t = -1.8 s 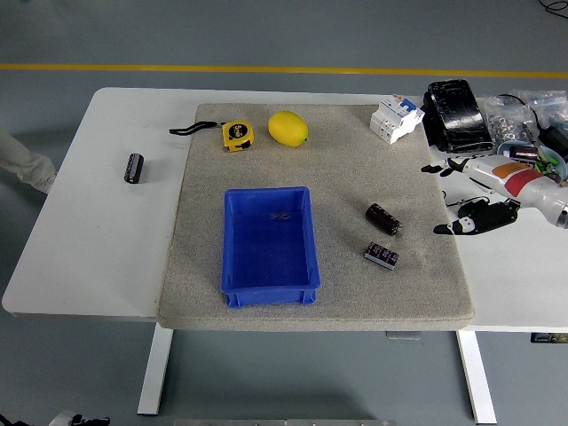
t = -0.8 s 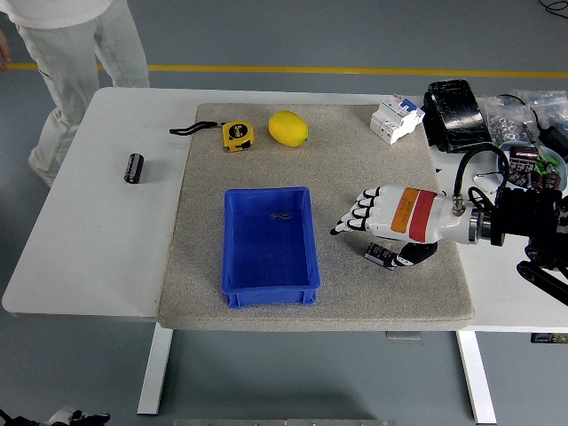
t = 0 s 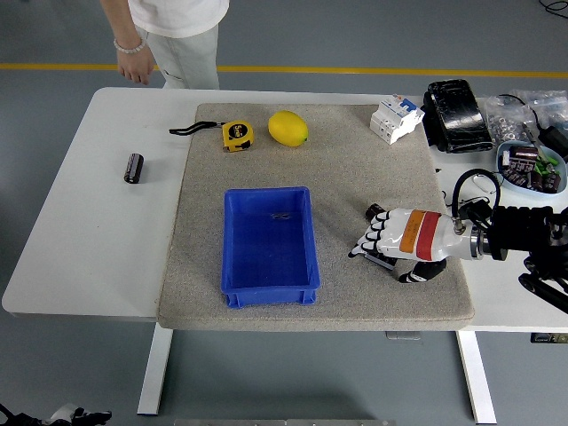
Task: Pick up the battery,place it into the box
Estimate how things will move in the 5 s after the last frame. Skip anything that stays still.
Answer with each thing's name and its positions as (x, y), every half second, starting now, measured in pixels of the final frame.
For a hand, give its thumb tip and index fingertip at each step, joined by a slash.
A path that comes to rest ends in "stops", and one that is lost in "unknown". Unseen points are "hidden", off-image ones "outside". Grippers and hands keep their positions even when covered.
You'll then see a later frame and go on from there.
black cylindrical battery with grey stripe: (382, 256) (383, 256) (385, 253) (370, 235) (322, 219) (276, 243) (260, 266) (260, 266) (266, 259) stops
right robot hand: (400, 280)/(350, 256) (402, 275)/(359, 256) (400, 267)/(367, 254) (381, 246)/(354, 236) (334, 231)/(305, 220) (304, 242)/(259, 220) (336, 242)/(275, 206) (400, 251)/(346, 220) (405, 245)/(356, 212) (402, 244)/(359, 213) (399, 244)/(368, 219)

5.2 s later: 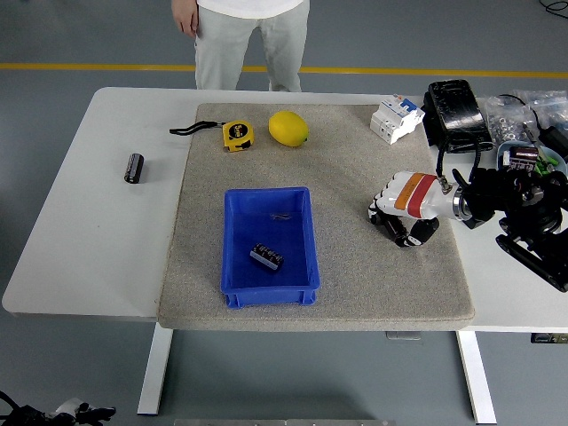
dark brown cylindrical battery: (391, 226) (386, 211) (340, 185) (293, 208) (283, 236) (285, 241) stops
right robot hand: (399, 242)/(374, 221) (392, 228)/(371, 208) (345, 205)/(320, 181) (305, 227)/(257, 199) (307, 225)/(247, 183) (381, 174)/(348, 119) (496, 136)/(498, 90) (541, 145)/(544, 130) (542, 188)/(544, 176) (538, 213)/(512, 210) (534, 217)/(508, 214)

